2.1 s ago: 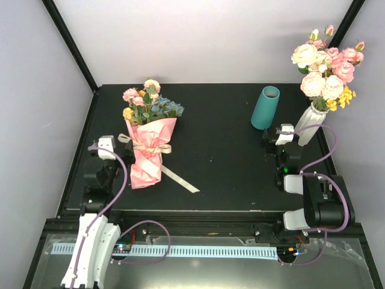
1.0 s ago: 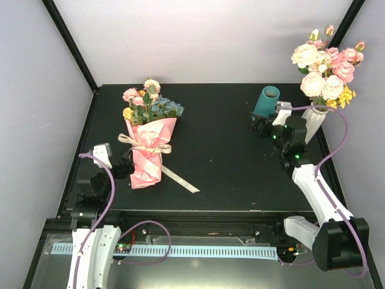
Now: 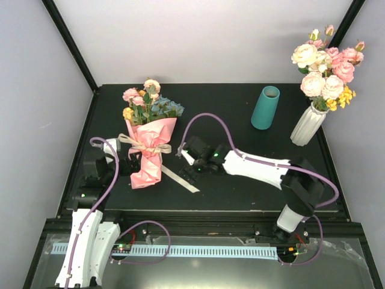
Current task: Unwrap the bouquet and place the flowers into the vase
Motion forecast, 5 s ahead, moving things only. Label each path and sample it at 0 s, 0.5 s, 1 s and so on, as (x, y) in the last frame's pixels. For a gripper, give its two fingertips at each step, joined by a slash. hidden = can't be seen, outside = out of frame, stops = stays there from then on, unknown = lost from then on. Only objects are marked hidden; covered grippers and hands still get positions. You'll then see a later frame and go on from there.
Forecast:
bunch of pink, yellow and blue flowers: (150, 107) (150, 107) (150, 107) (150, 107) (151, 108) (156, 114) (161, 120) (163, 125) stops
pink wrapping paper: (149, 151) (149, 151) (149, 151) (149, 151) (152, 151) (172, 153) (192, 154) (191, 163) (185, 169) stops
cream ribbon: (157, 157) (157, 157) (157, 157) (157, 156) (161, 156) (174, 156) (187, 156) (188, 163) (190, 167) (195, 166) (197, 165)
robot's left gripper: (121, 155)/(141, 153) (121, 155)/(141, 153) (121, 154)/(141, 152) (120, 154)/(141, 152) (124, 155)/(143, 152) (141, 162)/(155, 160) (147, 161)/(163, 158) (158, 163)/(172, 161) (147, 170)/(159, 168) (156, 177)/(167, 179) (162, 176)/(171, 178)
robot's right gripper: (183, 176)/(197, 162) (181, 189)/(191, 175) (182, 187)/(187, 180) (183, 182)/(183, 182) (187, 172)/(187, 172) (197, 155)/(197, 155) (209, 146)/(209, 146) (185, 150)/(185, 150) (210, 154)/(210, 154) (235, 146)/(235, 146) (233, 145)/(233, 145)

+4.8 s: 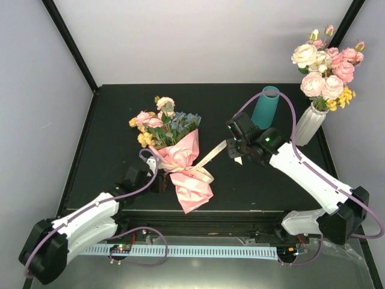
bunch of pink, yellow and blue flowers: (163, 126) (163, 126) (163, 126) (163, 126) (163, 126) (162, 126) (162, 126) (162, 126) (160, 128) (146, 136) (135, 143)
pink wrapping paper: (185, 169) (185, 169) (185, 169) (185, 169) (185, 169) (181, 171) (176, 173) (176, 173) (176, 173) (178, 171) (180, 168)
cream ribbon: (197, 165) (197, 165) (197, 166) (197, 166) (197, 167) (194, 170) (189, 173) (188, 172) (187, 172) (180, 167) (174, 163)
robot's left gripper: (160, 176)/(170, 178) (162, 175)/(169, 176) (169, 176)/(169, 176) (154, 171)/(171, 173) (161, 175)/(174, 177) (170, 172)/(170, 172) (164, 172)/(164, 172) (164, 176)/(164, 176) (164, 177)/(164, 177) (155, 170)/(155, 170) (141, 161)/(141, 161)
robot's right gripper: (235, 145)/(235, 145) (233, 146)/(233, 146) (233, 148)/(233, 148) (234, 151)/(234, 151) (234, 152)/(234, 152) (231, 154)/(231, 154) (195, 175)/(214, 165) (174, 198)/(186, 186) (178, 190)/(183, 185) (198, 172)/(198, 172) (200, 170)/(200, 170)

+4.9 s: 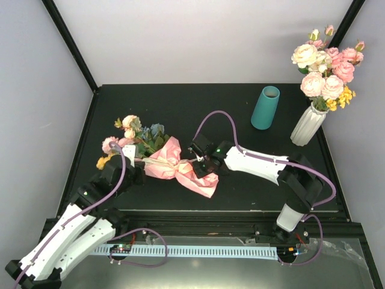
bunch of pink, yellow and blue flowers: (135, 143) (135, 143) (139, 147) (141, 147) (143, 146) (142, 143) (137, 135) stops
pink wrapping paper: (180, 169) (179, 164) (185, 179) (180, 181) (167, 187) (160, 187) (169, 169) (169, 167) (168, 169) stops
cream ribbon: (174, 164) (171, 160) (180, 175) (175, 175) (165, 180) (160, 179) (166, 157) (168, 158) (167, 160) (165, 157) (159, 148)
robot's left gripper: (143, 162)/(143, 162) (138, 161)/(138, 161) (153, 175)/(155, 174) (150, 170)/(150, 170) (140, 153)/(140, 153) (150, 145)/(150, 145) (153, 116)/(153, 116) (158, 133)/(158, 133) (158, 138)/(158, 138) (155, 137)/(155, 137) (126, 95)/(126, 95)
robot's right gripper: (200, 170)/(200, 170) (202, 166)/(202, 166) (203, 177)/(211, 173) (202, 185)/(215, 177) (197, 184)/(213, 177) (186, 189)/(199, 180) (179, 178)/(194, 169) (181, 173)/(199, 162) (176, 173)/(183, 169) (179, 182)/(184, 179) (180, 182)/(184, 180)

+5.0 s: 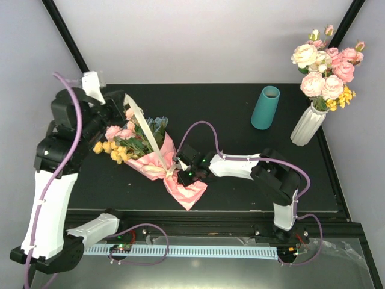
pink wrapping paper: (168, 171) (168, 171) (169, 171) (170, 171) (170, 171) (170, 172) (172, 169) (175, 163) (179, 157) stops
cream ribbon: (158, 147) (149, 159) (146, 173) (155, 183) (160, 182) (161, 182) (163, 180) (167, 176) (171, 173) (175, 164) (178, 160)
robot's left gripper: (122, 92)/(122, 92) (75, 87)/(75, 87) (92, 144)/(92, 144) (96, 157)/(117, 150) (131, 166)/(146, 160) (143, 176)/(153, 171) (147, 174)/(152, 171) (151, 166)/(156, 165) (161, 152)/(166, 152) (163, 148)/(169, 148) (167, 153)/(173, 153)
robot's right gripper: (180, 182)/(184, 180) (180, 182)/(184, 179) (179, 183)/(187, 178) (182, 172)/(197, 163) (184, 166)/(200, 162) (177, 170)/(186, 169) (183, 166)/(183, 166) (197, 164)/(197, 164) (210, 153)/(210, 153) (211, 110)/(211, 110) (203, 103)/(212, 103)

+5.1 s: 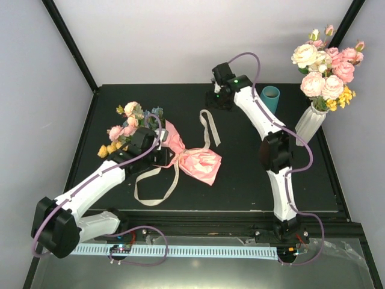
robot's left gripper: (168, 154)/(175, 155) (169, 167)/(179, 169) (165, 182)/(174, 183) (166, 195)/(176, 197) (166, 190)/(166, 190) (156, 158)/(156, 158) (144, 150)/(145, 150) (138, 149)/(141, 149) (139, 153)/(142, 153) (142, 153)/(145, 153) (142, 148)/(146, 147)
robot's right gripper: (206, 105)/(219, 106) (207, 130)/(220, 131) (187, 137)/(197, 139) (186, 146)/(196, 148) (189, 150)/(198, 152) (188, 151)/(197, 153) (177, 152)/(185, 153) (178, 155)/(183, 156) (181, 157)/(184, 158) (177, 157)/(181, 157) (174, 153)/(179, 153)

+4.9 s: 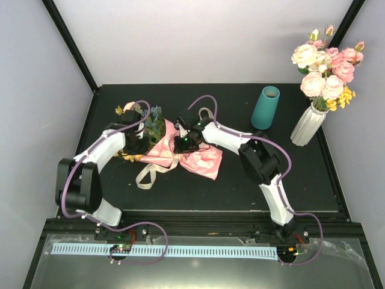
pink wrapping paper: (182, 153) (175, 159) (171, 158) (172, 158) (174, 159) (176, 160) (178, 161) stops
cream ribbon: (173, 155) (170, 157) (168, 157) (168, 157) (167, 154) (169, 142) (170, 126) (178, 124) (187, 126) (194, 133) (198, 142)
robot's left gripper: (143, 151)/(146, 151) (152, 149)/(155, 148) (157, 159)/(160, 158) (159, 158)/(162, 157) (161, 160)/(163, 159) (160, 158)/(163, 157) (159, 157)/(162, 156) (155, 155)/(158, 154) (149, 154)/(153, 153) (145, 159)/(148, 159) (145, 167)/(149, 166)
robot's right gripper: (175, 152)/(180, 152) (165, 156)/(171, 156) (157, 146)/(161, 149) (154, 137)/(156, 141) (152, 123)/(153, 127) (153, 98)/(153, 102) (159, 65)/(158, 69) (179, 34)/(179, 40) (203, 30)/(205, 38) (220, 51)/(228, 64) (211, 92)/(231, 99)

